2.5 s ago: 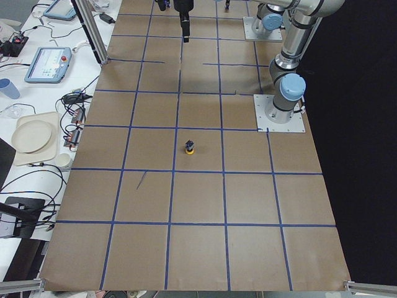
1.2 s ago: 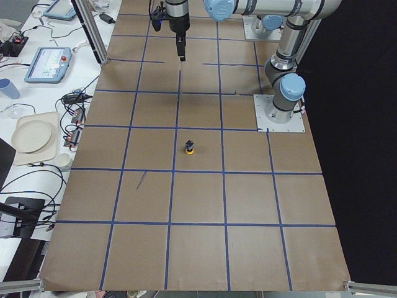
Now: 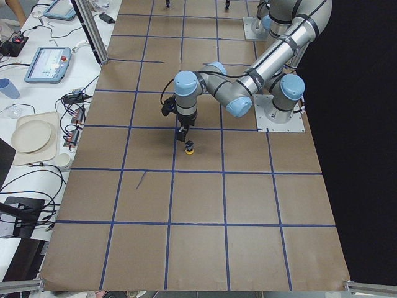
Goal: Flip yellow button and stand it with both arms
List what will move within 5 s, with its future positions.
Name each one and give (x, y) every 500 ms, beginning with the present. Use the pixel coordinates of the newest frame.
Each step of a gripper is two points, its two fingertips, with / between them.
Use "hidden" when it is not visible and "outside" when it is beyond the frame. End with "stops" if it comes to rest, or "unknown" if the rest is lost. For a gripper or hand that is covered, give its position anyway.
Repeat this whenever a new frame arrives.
yellow push button with black body: (190, 147) (190, 147) (190, 147) (190, 147) (190, 147) (189, 142) (188, 137) (187, 133) hidden hidden (189, 21)
robot's left gripper: (184, 140)/(192, 125) (188, 149)/(196, 134) (188, 151)/(195, 136) (187, 151)/(196, 137) (187, 150)/(196, 138) (187, 147)/(194, 140) (186, 144)/(191, 138) (187, 120)/(191, 114) (189, 82)/(191, 74) (188, 42)/(189, 34) (190, 27)/(190, 19)

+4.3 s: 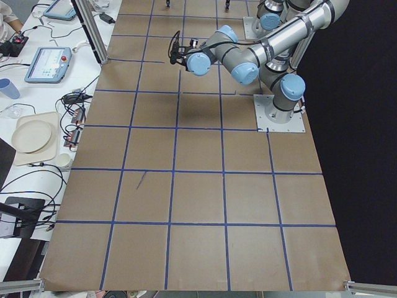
yellow push button with black body: hidden (189, 21) (194, 15) (199, 8) (201, 4) stops
robot's left gripper: (189, 57)/(190, 49) (189, 30)/(189, 21) (194, 23)/(193, 16) (200, 15)/(200, 7) (202, 11)/(201, 4) stops
robot's right gripper: outside outside outside outside outside outside outside (199, 0)/outside (198, 3)/(215, 2) (199, 6)/(216, 5) (200, 6)/(215, 5)

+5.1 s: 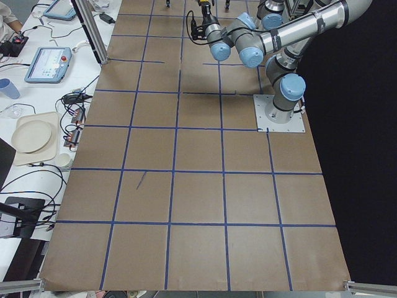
robot's left gripper: (203, 10)/(203, 2) (204, 12)/(202, 1) (205, 16)/outside (203, 26)/(199, 8) (198, 51)/(195, 32) (178, 64)/(177, 48) (174, 53)/(176, 39) (171, 52)/(173, 38) (170, 53)/(172, 39) (183, 49)/(183, 35) (186, 47)/(185, 33)
robot's right gripper: (201, 6)/(214, 5) (203, 6)/(211, 6) (202, 6)/(210, 5) outside outside outside outside outside outside outside outside

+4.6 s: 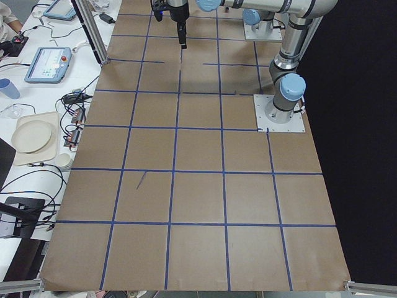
robot's right gripper: outside outside outside outside (198, 1)/outside (200, 0)/outside outside outside outside outside outside

